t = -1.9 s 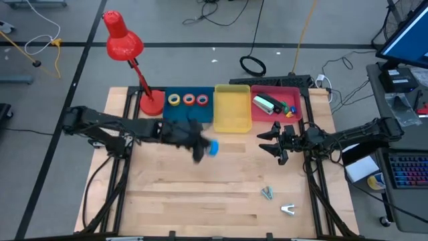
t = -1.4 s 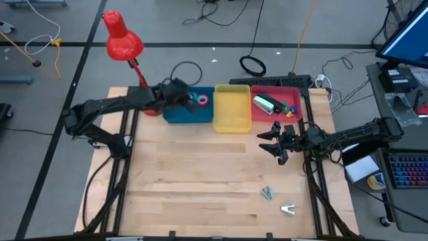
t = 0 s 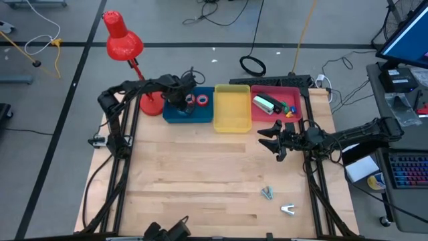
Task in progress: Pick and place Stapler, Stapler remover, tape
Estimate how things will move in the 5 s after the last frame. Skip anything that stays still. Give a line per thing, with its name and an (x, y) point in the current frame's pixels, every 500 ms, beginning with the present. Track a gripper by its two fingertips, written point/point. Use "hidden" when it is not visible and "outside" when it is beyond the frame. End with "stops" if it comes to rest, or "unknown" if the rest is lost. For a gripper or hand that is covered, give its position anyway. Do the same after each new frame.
robot's left gripper: (179, 108)/(180, 109) (179, 108)/(180, 109) (176, 106)/(182, 110) (182, 103)/(188, 108) (186, 124)/(189, 133) (175, 147)/(176, 157) (169, 147)/(170, 156) stops
robot's right gripper: (258, 139)/(257, 132) (258, 139)/(257, 132) (260, 137)/(259, 130) (269, 131)/(266, 124) (272, 142)/(268, 133) (259, 155)/(257, 145) (262, 192)/(264, 186) (282, 207)/(290, 204) (280, 199)/(288, 196) (279, 197)/(287, 194) (272, 205)/(280, 202)

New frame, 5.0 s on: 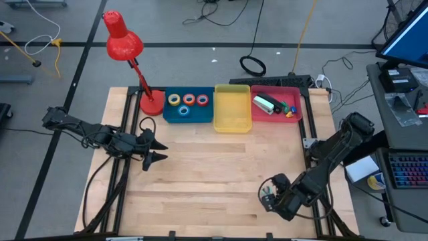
mint green staple remover: (267, 193) hidden hidden hidden hidden hidden (251, 176) (244, 144) hidden hidden hidden
robot's left gripper: (168, 149)/(169, 157) (168, 149)/(169, 157) (168, 149)/(169, 157) (168, 149)/(169, 157) (168, 149)/(168, 157) (168, 149)/(168, 157) (168, 149)/(168, 157) (168, 147)/(169, 155) (168, 146)/(169, 155) (167, 136)/(167, 145) (164, 131)/(164, 140)
robot's right gripper: (272, 205)/(280, 202) (270, 193)/(278, 190) (268, 190)/(276, 187) (267, 190)/(274, 188) (266, 190)/(273, 187) (268, 188)/(273, 187) (263, 187)/(264, 187) (241, 138)/(241, 137) (240, 102)/(241, 102) (231, 96)/(232, 95) (231, 99)/(232, 98)

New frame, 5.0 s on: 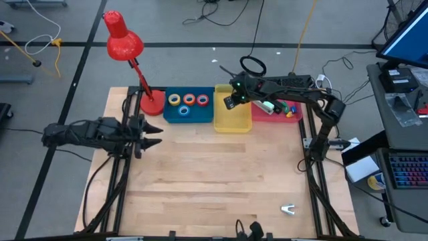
robot's left gripper: (164, 131)/(164, 140) (172, 134)/(171, 143) (172, 135)/(170, 143) (172, 135)/(170, 143) (172, 139)/(169, 148) (171, 144)/(169, 153) stops
robot's right gripper: (231, 99)/(232, 98) (233, 99)/(234, 98) (232, 102)/(233, 102) (231, 103)/(233, 102) (229, 102)/(232, 99) (258, 146)/(262, 143) (284, 191)/(287, 187) (295, 206)/(298, 200) (295, 213)/(299, 205) (292, 207)/(296, 199) (290, 207)/(294, 200)

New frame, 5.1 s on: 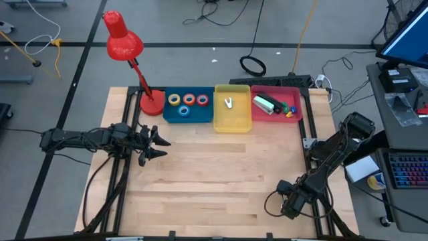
light blue staple remover: hidden hidden hidden (244, 197) (235, 161) (227, 125) hidden hidden hidden hidden hidden
robot's right gripper: (290, 206)/(294, 200) (291, 204)/(292, 203) (279, 208)/(280, 207) (240, 202)/(240, 201) (219, 161)/(220, 160) (225, 123)/(226, 122) (237, 107)/(238, 105) (236, 113)/(237, 112) stops

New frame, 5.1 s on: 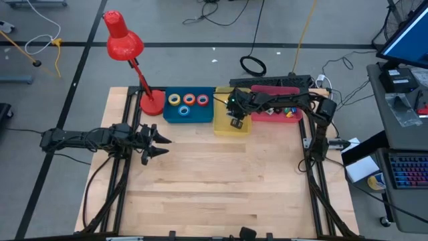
robot's right gripper: (235, 113)/(235, 111) (235, 115)/(236, 113) (234, 117)/(234, 115) (233, 119)/(233, 116) (233, 119)/(233, 116) (232, 121)/(234, 114) (232, 114)/(236, 108) (238, 109)/(241, 102) (253, 122)/(256, 115) (272, 126)/(274, 120) (284, 127)/(286, 122)

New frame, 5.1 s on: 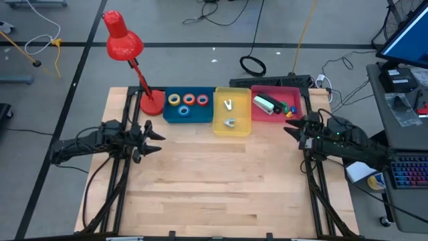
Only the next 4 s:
robot's right gripper: (284, 128)/(286, 122) (272, 129)/(275, 124) stops

